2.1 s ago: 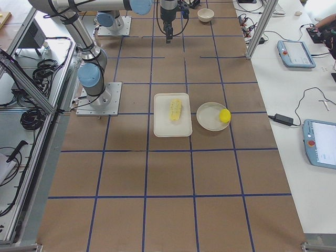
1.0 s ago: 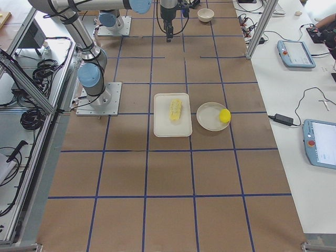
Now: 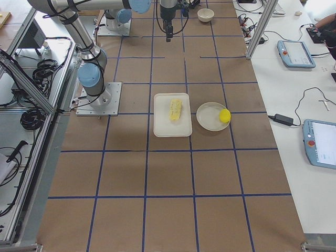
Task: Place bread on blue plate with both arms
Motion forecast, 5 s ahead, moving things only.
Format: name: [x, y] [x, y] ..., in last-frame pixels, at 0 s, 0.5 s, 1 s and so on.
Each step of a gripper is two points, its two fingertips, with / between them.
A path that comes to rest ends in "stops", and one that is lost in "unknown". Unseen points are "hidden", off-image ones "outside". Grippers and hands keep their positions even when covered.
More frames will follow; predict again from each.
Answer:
yellow bread roll: [175, 109] [175, 109] [175, 109] [175, 109] [174, 110] [175, 111] [178, 94] [181, 77] [176, 57] [170, 36] [168, 35]
left gripper: [169, 41]/[169, 38] [173, 52]/[171, 49] [170, 78]/[178, 78] [168, 100]/[183, 103] [171, 106]/[183, 109] [173, 106]/[180, 108] [179, 90]/[181, 90] [184, 74]/[182, 72] [179, 55]/[178, 52] [173, 36]/[172, 32] [171, 35]/[171, 32]

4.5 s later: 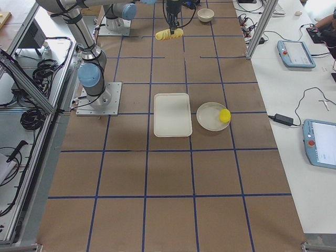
yellow bread roll: [170, 34] [168, 35] [167, 37] [168, 38] [169, 39] [172, 39] [179, 39] [182, 42] [184, 46] [185, 51] [185, 51]
blue plate: hidden hidden hidden hidden [177, 22] [185, 44] [187, 52] stops
left gripper: [173, 34]/[172, 31] [171, 35]/[171, 32] [170, 36]/[170, 33] [170, 38]/[170, 34] [172, 38]/[171, 35] [175, 39]/[174, 36] [181, 39]/[180, 36] [187, 41]/[185, 38] [192, 44]/[190, 40] [196, 47]/[195, 43] [190, 46]/[189, 43]

